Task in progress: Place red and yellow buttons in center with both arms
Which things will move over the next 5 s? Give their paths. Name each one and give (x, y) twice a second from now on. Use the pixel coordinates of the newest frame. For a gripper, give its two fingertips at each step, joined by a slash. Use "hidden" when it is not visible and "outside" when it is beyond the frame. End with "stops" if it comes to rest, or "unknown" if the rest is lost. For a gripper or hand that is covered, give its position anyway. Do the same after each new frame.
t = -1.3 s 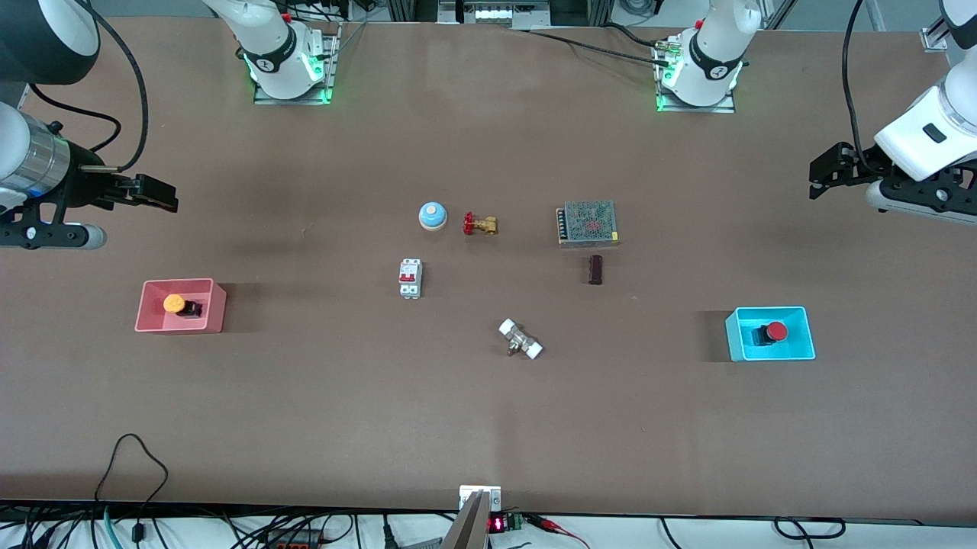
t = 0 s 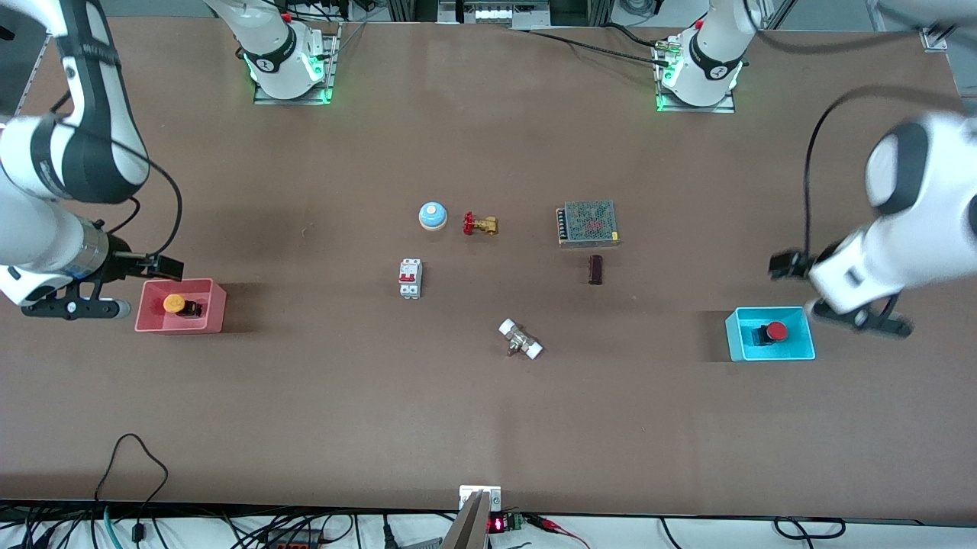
yellow push button: (182, 305) (182, 305) (182, 305) (182, 305) (182, 305) (180, 304) (158, 283) (226, 270) (282, 273) (313, 277) (318, 279)
robot's left gripper: (775, 273)/(829, 285) (778, 325)/(825, 331) (763, 337)/(807, 341) (752, 336)/(794, 339) (756, 332)/(774, 334) (774, 329)/(790, 330) (716, 322)/(733, 323) (621, 327)/(637, 326) (588, 331)/(605, 330) (579, 332)/(619, 330) (612, 323)/(661, 323)
robot's right gripper: (125, 275)/(176, 277) (125, 294)/(171, 295) (145, 303)/(188, 303) (159, 307)/(200, 306) (168, 307)/(198, 305) (174, 307)/(192, 306) (147, 290)/(168, 288) (213, 272)/(235, 270) (291, 278)/(310, 277) (305, 281)/(323, 280) (309, 281)/(327, 280)

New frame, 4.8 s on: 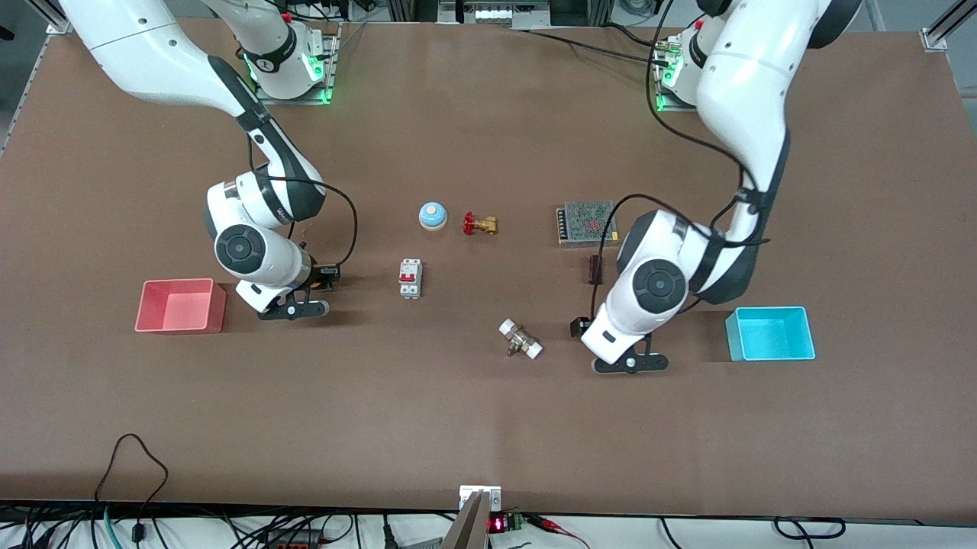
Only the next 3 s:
robot's left gripper: (582, 333)/(625, 331) (693, 300)/(749, 304) (779, 228)/(841, 239) (791, 216)/(853, 227) (804, 226)/(869, 237) (814, 222)/(878, 229) (814, 203)/(878, 208)
robot's right gripper: (308, 281)/(327, 280) (306, 281)/(328, 280) (290, 289)/(331, 287) (176, 271)/(226, 280) (65, 195)/(122, 211) (106, 198)/(159, 210) (112, 199)/(167, 209)

